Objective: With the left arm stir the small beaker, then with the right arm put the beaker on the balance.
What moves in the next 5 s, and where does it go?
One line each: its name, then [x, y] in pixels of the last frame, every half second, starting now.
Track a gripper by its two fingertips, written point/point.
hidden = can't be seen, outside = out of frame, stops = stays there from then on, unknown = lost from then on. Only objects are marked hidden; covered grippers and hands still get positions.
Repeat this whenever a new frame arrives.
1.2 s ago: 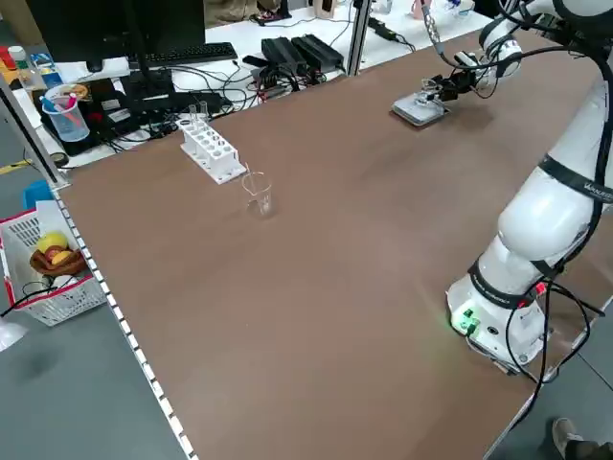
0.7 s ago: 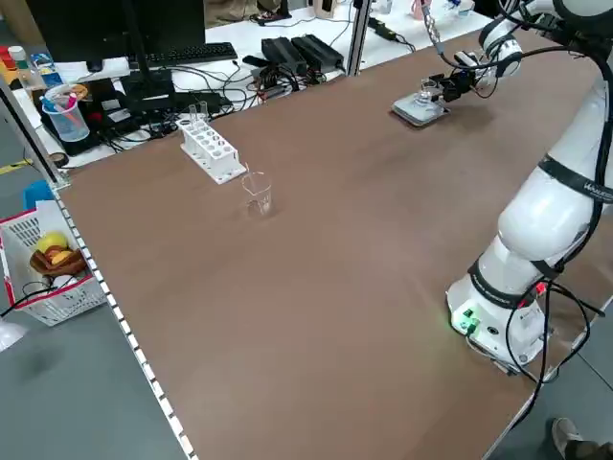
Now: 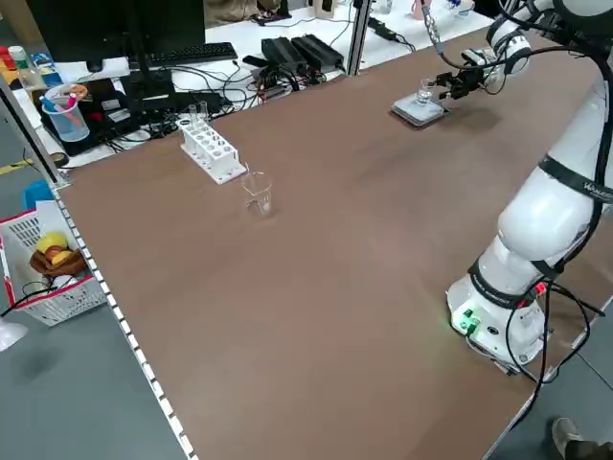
black two-finger gripper: [431, 80]/[440, 97] [438, 71]/[447, 87] [444, 62]/[454, 76] [451, 53]/[461, 66] outside outside outside outside outside outside outside

